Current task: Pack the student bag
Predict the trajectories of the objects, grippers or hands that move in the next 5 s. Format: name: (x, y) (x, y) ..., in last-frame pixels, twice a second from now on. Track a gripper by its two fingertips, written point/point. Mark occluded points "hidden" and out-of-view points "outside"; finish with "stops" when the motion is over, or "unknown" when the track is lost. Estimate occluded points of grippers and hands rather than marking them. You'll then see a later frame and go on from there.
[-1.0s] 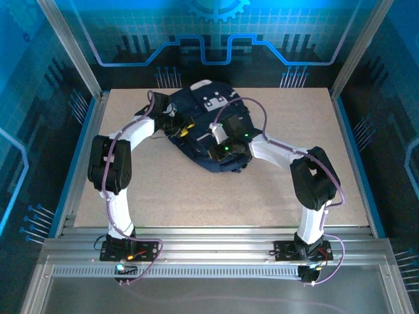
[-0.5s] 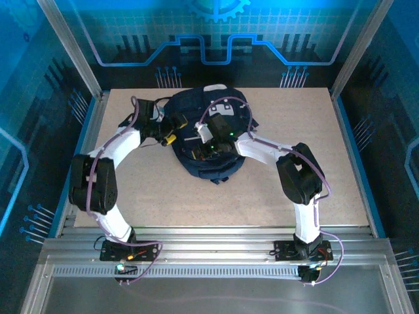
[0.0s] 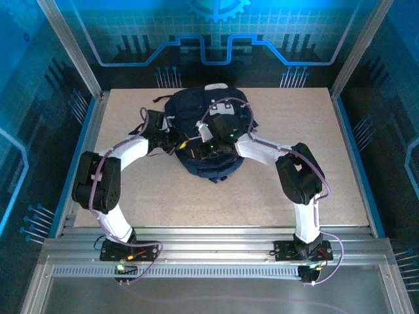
navy blue backpack: (209, 130) (209, 130) (208, 130) (214, 130) (215, 131) (218, 131) (219, 129) stops
robot's left gripper: (187, 141)/(187, 140) (188, 142)/(188, 142) (186, 140)/(186, 139) (175, 122)/(180, 117) (161, 131)/(172, 119) (178, 156)/(186, 146) (180, 153)/(186, 145) (169, 148)/(182, 138) (131, 144)/(153, 137) (129, 154)/(151, 150) (128, 151)/(150, 147)
robot's right gripper: (193, 154)/(194, 154) (224, 152)/(225, 152) (244, 139)/(245, 139) (223, 156)/(223, 156) (208, 159)/(209, 159) (207, 159)/(207, 159) (229, 149)/(229, 149) (243, 146)/(265, 139) (273, 156)/(296, 154) (274, 149)/(296, 147) (274, 149)/(296, 147)

